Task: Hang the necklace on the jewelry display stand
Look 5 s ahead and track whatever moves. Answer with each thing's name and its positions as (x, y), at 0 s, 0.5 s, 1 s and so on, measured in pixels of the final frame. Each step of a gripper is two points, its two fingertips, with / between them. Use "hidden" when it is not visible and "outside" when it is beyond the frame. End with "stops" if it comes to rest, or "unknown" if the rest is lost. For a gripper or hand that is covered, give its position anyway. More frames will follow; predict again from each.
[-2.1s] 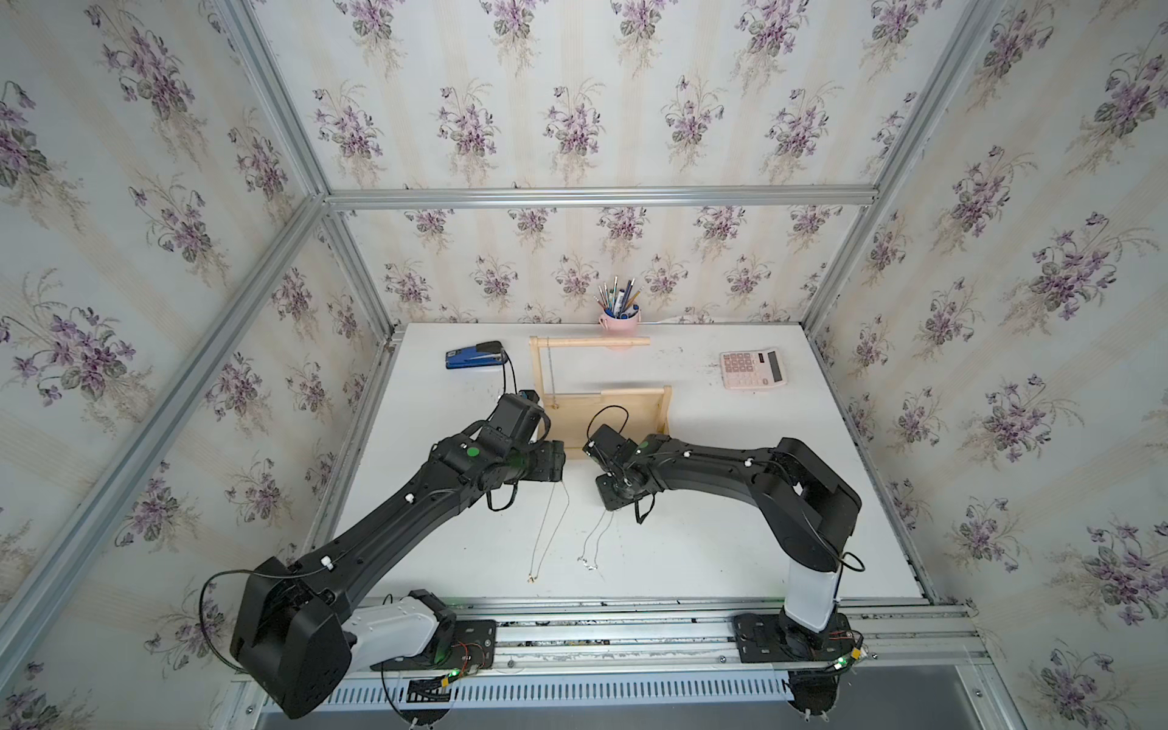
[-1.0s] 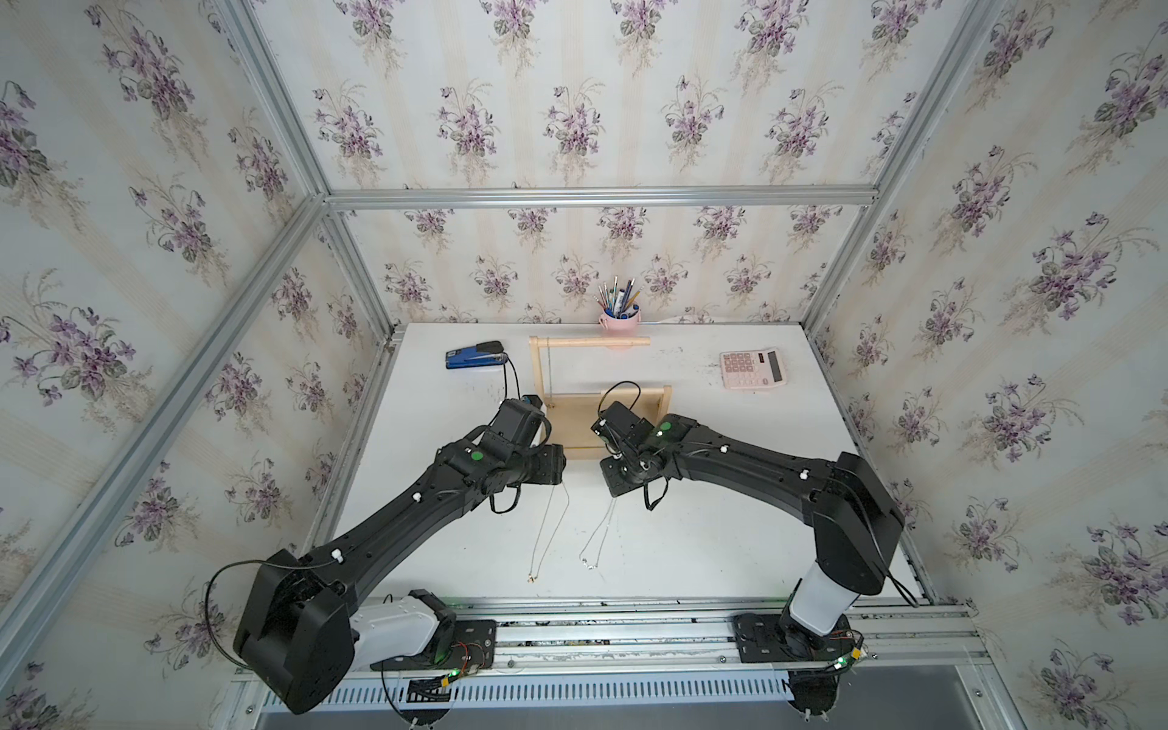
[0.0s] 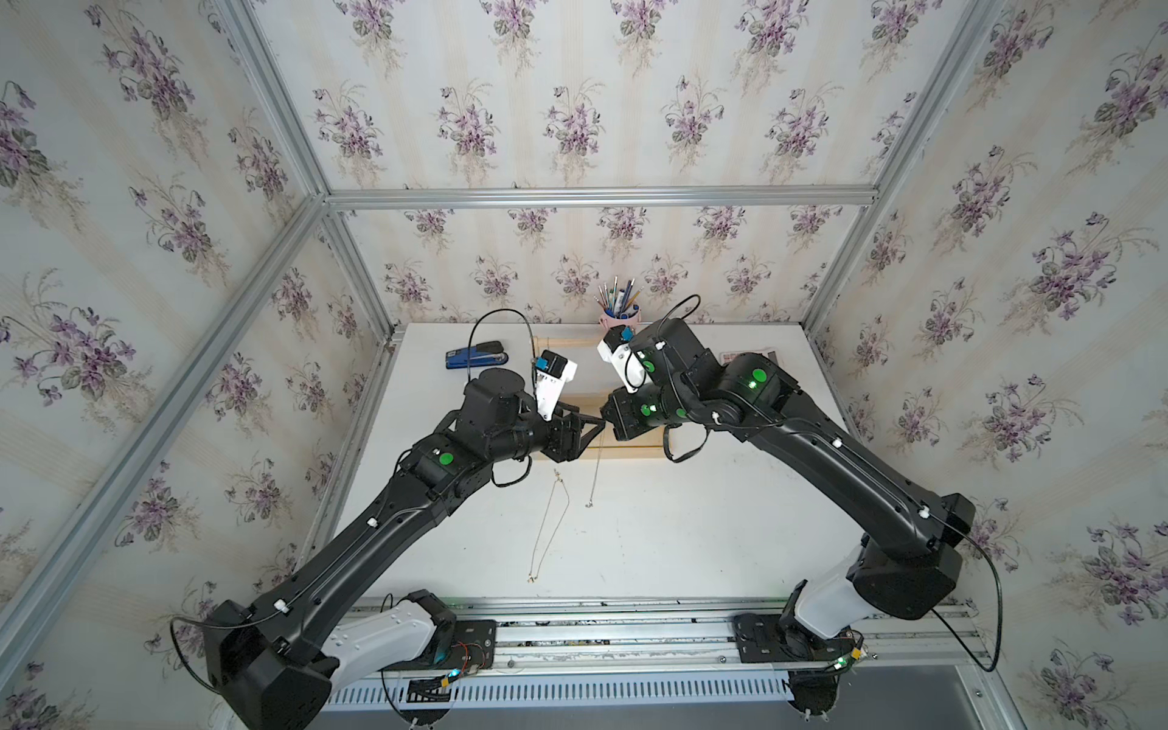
thin silver necklace: (597, 465) (604, 443) (600, 462) (611, 442) (607, 457) (612, 444) (620, 438) (616, 438) (622, 451) (618, 443) (629, 451)
robot's left gripper: (580, 412)/(603, 424) (588, 407)/(611, 423) (588, 406)/(611, 423) (589, 405)/(612, 422) (591, 398)/(614, 415) (599, 400)/(622, 416) (609, 408)/(631, 424) (630, 418)/(649, 438) (618, 412)/(638, 434) (604, 401)/(627, 420) (607, 394)/(630, 414)
robot's right gripper: (603, 414)/(604, 413) (603, 410)/(604, 409) (609, 407)/(610, 407) (612, 407)/(613, 407) (612, 410)/(613, 410) (612, 410)/(613, 409) (620, 413)/(621, 413) (614, 402)/(615, 402) (624, 402)/(625, 401) stops

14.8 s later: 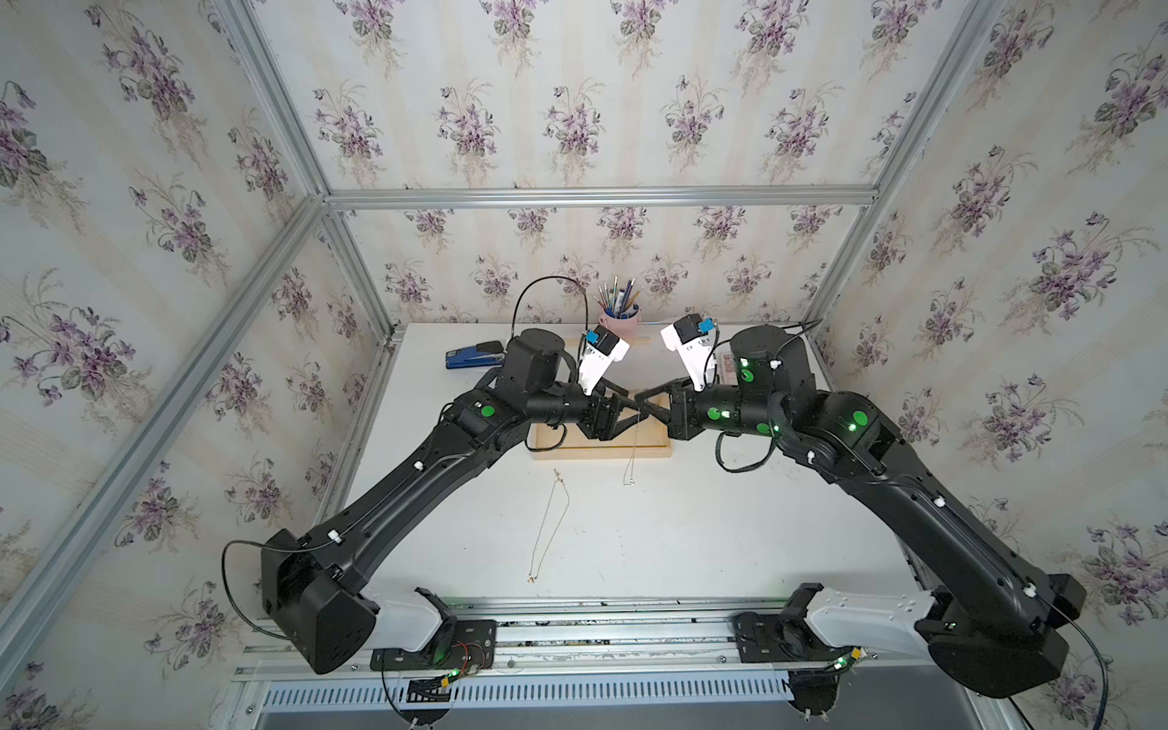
thin silver necklace: (631, 445) (642, 439) (647, 428) (651, 417) (653, 392) (652, 358) (649, 346) (649, 343) (644, 337) (625, 346) (609, 358)
robot's left gripper: (629, 396)/(648, 413) (640, 402)/(653, 415) (652, 402)/(656, 406) (647, 397)/(648, 397) (656, 378)/(656, 379) (658, 340)/(659, 341) (658, 320)/(658, 321) (658, 319)/(658, 319) (654, 316)/(655, 316) (634, 322)/(634, 322) (616, 331)/(616, 331)
robot's right gripper: (636, 400)/(637, 399) (643, 395)/(644, 394) (642, 393)/(643, 393) (647, 391)/(648, 391) (652, 362)/(653, 362) (665, 317)/(666, 317) (660, 292)/(661, 292) (661, 295)/(663, 295) (653, 294)/(654, 293) (634, 289)/(635, 288) (619, 296)/(620, 296)

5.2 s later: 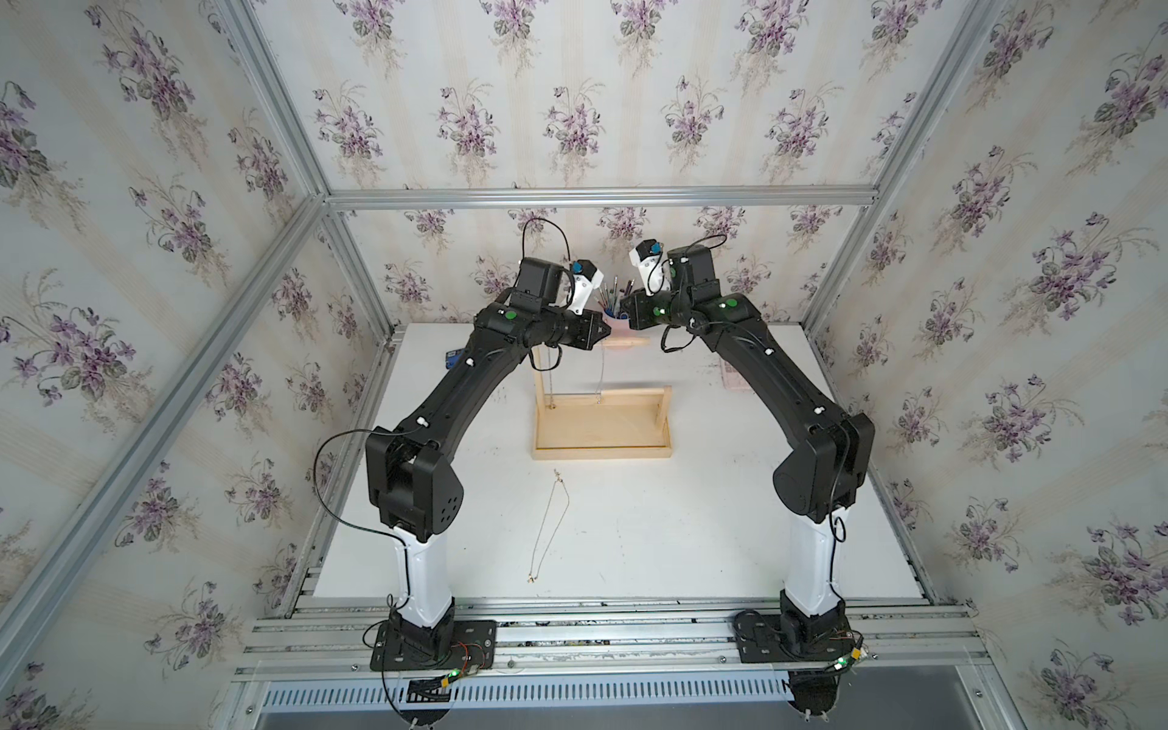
thin silver necklace: (604, 361) (583, 361) (584, 367) (579, 370) (566, 369) (565, 370) (563, 367) (572, 369) (564, 370) (565, 369) (574, 368)
robot's left gripper: (608, 330)/(609, 330) (591, 332)/(592, 332) (586, 333)/(587, 333) (580, 335)/(584, 335) (568, 343)/(589, 345) (566, 351)/(593, 353) (568, 346)/(604, 349) (570, 349)/(606, 351) (567, 354)/(607, 361) (562, 360)/(604, 362) (568, 348)/(609, 349)
robot's right gripper: (622, 304)/(623, 303) (624, 307)/(625, 307) (625, 312)/(626, 312) (625, 314)/(626, 313) (627, 315)/(628, 315) (629, 320)/(630, 320) (630, 322)/(630, 322) (630, 320)/(631, 320) (632, 324)/(632, 324) (632, 329)/(633, 329) (641, 344)/(642, 344)

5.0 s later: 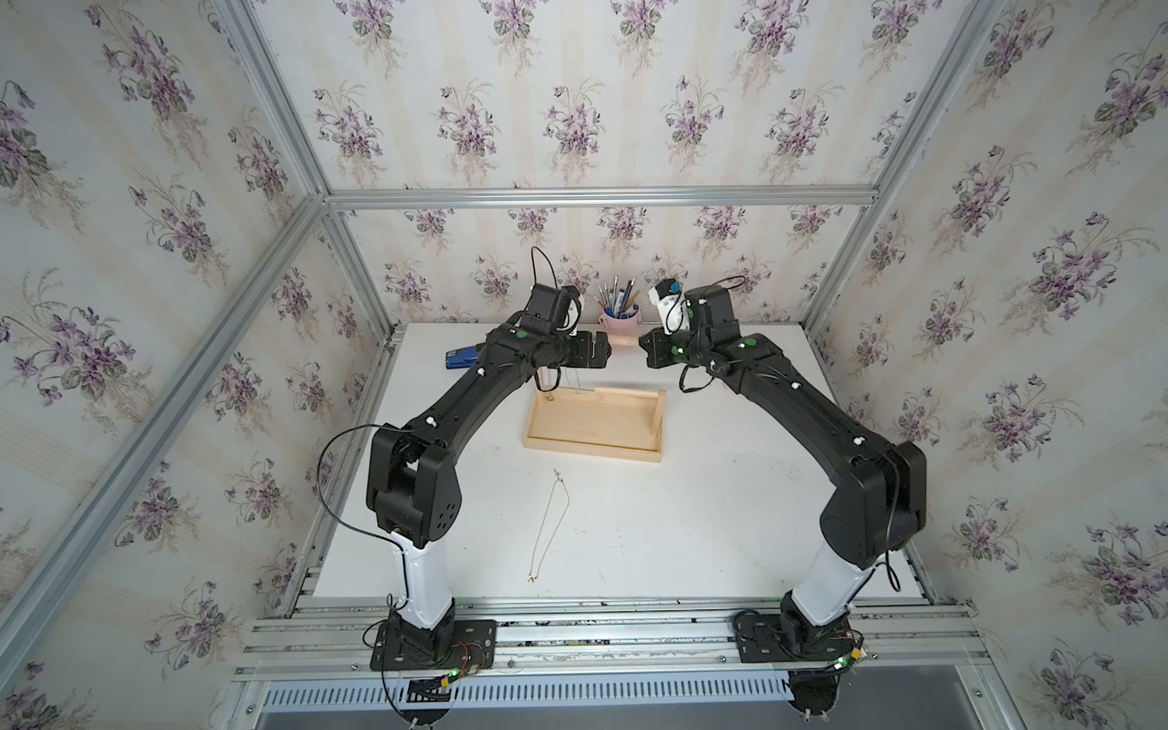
robot's left gripper: (568, 350)/(609, 351) (570, 342)/(610, 338) (565, 347)/(605, 340) (556, 350)/(596, 341) (555, 341)/(595, 332) (531, 409)/(562, 406) (493, 450)/(527, 445) (485, 449)/(521, 442) stops
robot's right gripper: (640, 342)/(641, 342) (616, 382)/(620, 380) (575, 384)/(588, 378) (560, 363)/(575, 356) (573, 370)/(587, 362) (586, 413)/(598, 406) (577, 488)/(591, 479) (560, 488)/(570, 479) stops

